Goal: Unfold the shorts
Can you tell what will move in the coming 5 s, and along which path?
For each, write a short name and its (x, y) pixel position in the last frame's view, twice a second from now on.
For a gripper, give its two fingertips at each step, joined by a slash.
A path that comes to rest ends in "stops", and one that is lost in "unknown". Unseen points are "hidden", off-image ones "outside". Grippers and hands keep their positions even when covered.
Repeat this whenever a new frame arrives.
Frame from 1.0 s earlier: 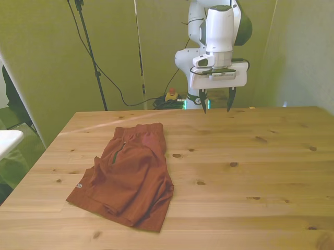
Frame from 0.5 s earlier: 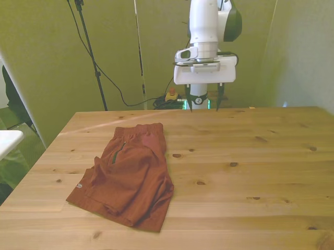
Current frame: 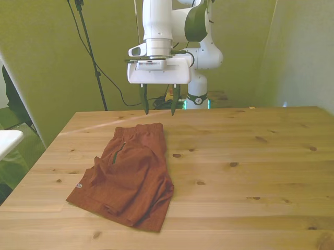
rust-red shorts: (129, 180) (129, 180) (129, 180) (129, 180) (129, 180) (129, 180) (129, 180) (131, 181) (147, 181) (155, 185) (158, 186)
gripper: (148, 112)/(171, 114) (101, 115)/(120, 118) (83, 150)/(98, 154) (98, 171)/(115, 177) (102, 174)/(115, 178) (106, 176)/(112, 178) (105, 171)/(105, 171) (143, 155)/(143, 155) (229, 161)/(229, 161) (243, 175)/(243, 175) (228, 158)/(243, 159)

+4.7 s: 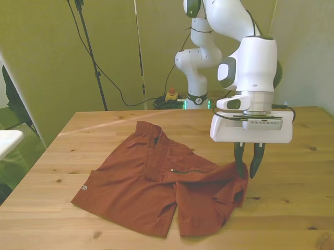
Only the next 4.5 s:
rust-red shorts: (158, 186) (158, 186) (158, 186) (158, 186) (158, 186) (159, 186) (160, 186) (164, 184) (174, 178) (174, 178)
gripper: (243, 174)/(250, 174) (196, 146)/(215, 145) (144, 152)/(171, 146) (133, 170)/(159, 163) (142, 180)/(167, 171) (146, 178)/(163, 172) (152, 177)/(160, 174) (179, 154)/(179, 154) (226, 134)/(226, 134) (226, 133)/(226, 133)

